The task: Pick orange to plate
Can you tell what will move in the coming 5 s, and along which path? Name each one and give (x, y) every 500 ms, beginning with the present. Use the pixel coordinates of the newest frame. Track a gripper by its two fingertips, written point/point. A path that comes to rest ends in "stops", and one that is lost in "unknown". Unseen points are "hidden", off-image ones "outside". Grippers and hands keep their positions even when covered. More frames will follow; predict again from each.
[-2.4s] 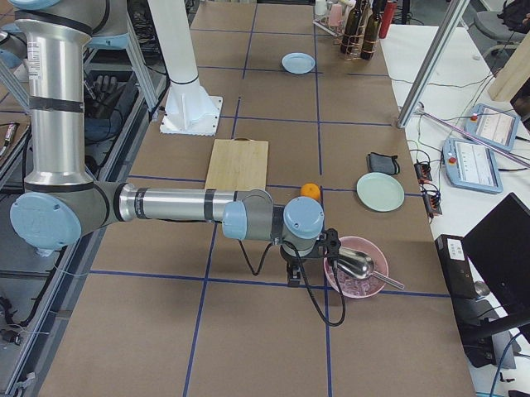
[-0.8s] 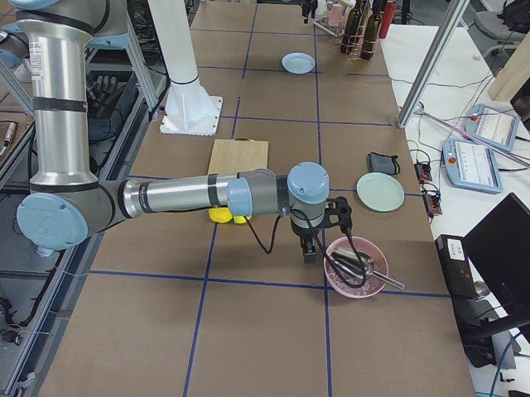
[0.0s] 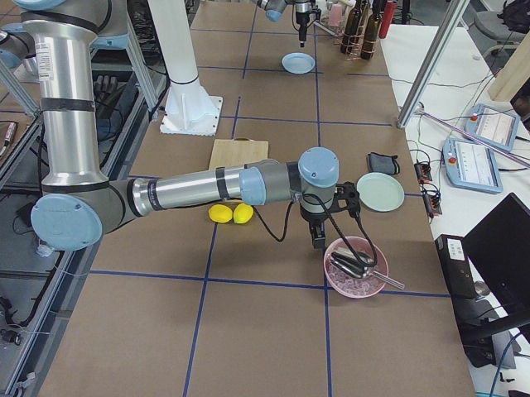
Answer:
light blue plate: (298, 63) (298, 63) (298, 63) (299, 57) (300, 52) (301, 47) (304, 70) (306, 93) (301, 112) (299, 119) (299, 119)
robot's left gripper: (303, 40)/(301, 46) (300, 48)/(299, 53) (298, 52)/(297, 56) (297, 54)/(297, 56) (296, 53)/(296, 53) (302, 38)/(302, 39) (313, 48)/(313, 48) (300, 82)/(300, 82) (292, 101)/(293, 101) (292, 101)/(294, 103) (300, 80)/(304, 85)
robot's right gripper: (311, 214)/(316, 242) (312, 212)/(317, 240) (312, 209)/(317, 237) (312, 208)/(317, 236) (314, 205)/(319, 233) (318, 198)/(321, 226) (318, 186)/(319, 210) (319, 173)/(317, 195) (319, 164)/(317, 185) stops

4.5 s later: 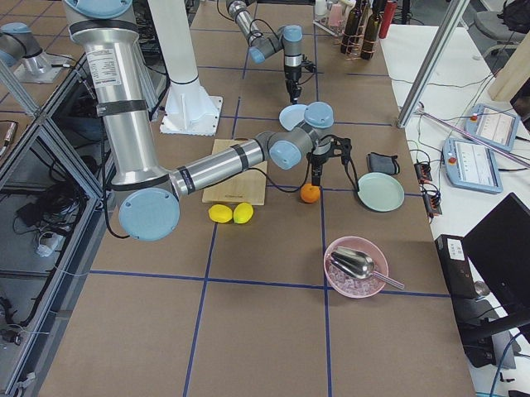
orange: (311, 193) (311, 193) (311, 193) (311, 193) (311, 193) (311, 193) (310, 190) (309, 185) (313, 163) (315, 135) (310, 119)
robot's left gripper: (292, 102)/(293, 103) (299, 82)/(304, 87) (310, 64)/(313, 70) (313, 58)/(317, 64) (313, 57)/(316, 63) (313, 55)/(317, 61) (314, 53)/(317, 60) (315, 52)/(318, 59) (321, 43)/(322, 50) (325, 24)/(320, 33) (324, 10)/(317, 20)
robot's right gripper: (318, 164)/(316, 184) (316, 166)/(315, 185) (310, 173)/(310, 191) (311, 179)/(311, 197) (315, 182)/(315, 199) (315, 182)/(315, 199) (313, 182)/(314, 198) (313, 180)/(313, 194) (317, 159)/(317, 173) (319, 127)/(318, 140) (314, 110)/(312, 122)

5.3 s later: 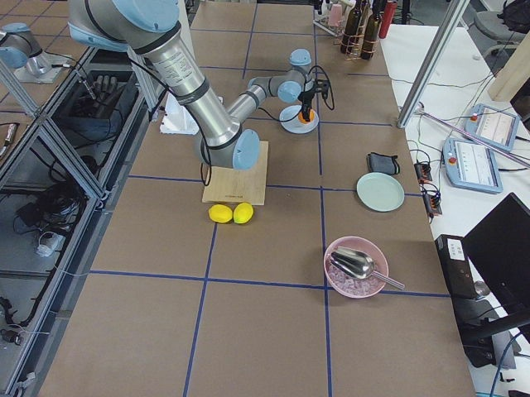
robot's left gripper: (326, 3)/(319, 13) (326, 1)/(319, 12) (325, 1)/(319, 12) outside/(318, 6) outside outside stops
robot's right gripper: (309, 110)/(308, 121) (305, 110)/(303, 120) (306, 100)/(304, 113) (315, 100)/(314, 115) (321, 129)/(324, 146) (322, 163)/(329, 184) (312, 220)/(317, 247) (306, 245)/(310, 274) (299, 258)/(301, 288) stops

